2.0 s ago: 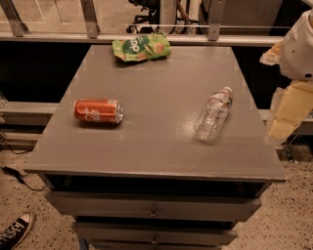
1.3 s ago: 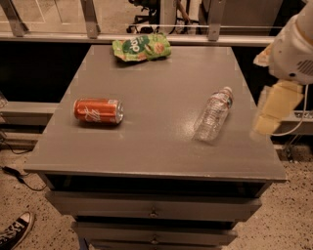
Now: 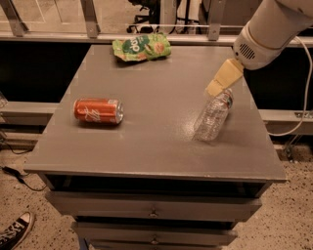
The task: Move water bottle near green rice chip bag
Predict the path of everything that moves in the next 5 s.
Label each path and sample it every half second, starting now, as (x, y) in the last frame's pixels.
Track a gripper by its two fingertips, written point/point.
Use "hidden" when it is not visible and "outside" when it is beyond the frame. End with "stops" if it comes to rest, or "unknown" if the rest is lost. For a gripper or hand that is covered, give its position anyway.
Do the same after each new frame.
clear plastic water bottle: (213, 115) (213, 115) (213, 115) (213, 115) (216, 120) (220, 118) (231, 104) (232, 102) (230, 99) (224, 73) (214, 46)
robot gripper with yellow fingers: (207, 96)/(237, 57) (196, 98)/(249, 70) (187, 103)/(248, 81) (179, 110)/(241, 92) (180, 117)/(234, 100) (195, 113)/(225, 101) (206, 100)/(230, 87) (206, 98)/(229, 85) (204, 93)/(226, 81) (201, 65)/(220, 54) (194, 36)/(212, 26)

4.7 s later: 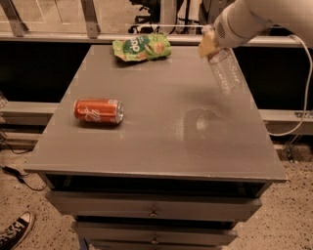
clear plastic water bottle: (223, 62) (210, 38) (192, 24) (179, 18) (179, 18) (174, 21) (171, 18) (177, 20) (176, 23) (174, 27) (176, 31)
robot gripper with yellow fingers: (201, 54)/(219, 44) (190, 27)/(208, 17) (175, 10)/(191, 4) (164, 3)/(178, 0) (164, 3)/(179, 0) (159, 7)/(174, 0) (156, 5)/(171, 0) (161, 10)/(176, 1) (160, 14)/(176, 3) (159, 18)/(174, 6) (159, 24)/(174, 11)

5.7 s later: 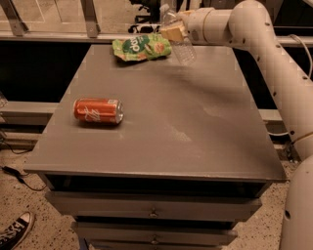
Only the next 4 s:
clear plastic water bottle: (178, 36) (177, 36) (173, 38) (168, 41) (162, 45) (163, 55) (165, 59) stops
robot gripper with yellow fingers: (160, 32)/(174, 17) (159, 33)/(172, 17) (155, 36)/(167, 19) (149, 41)/(160, 22) (144, 46)/(154, 25) (138, 57)/(162, 14) (137, 60)/(167, 10) (151, 48)/(189, 9) (164, 37)/(210, 9)

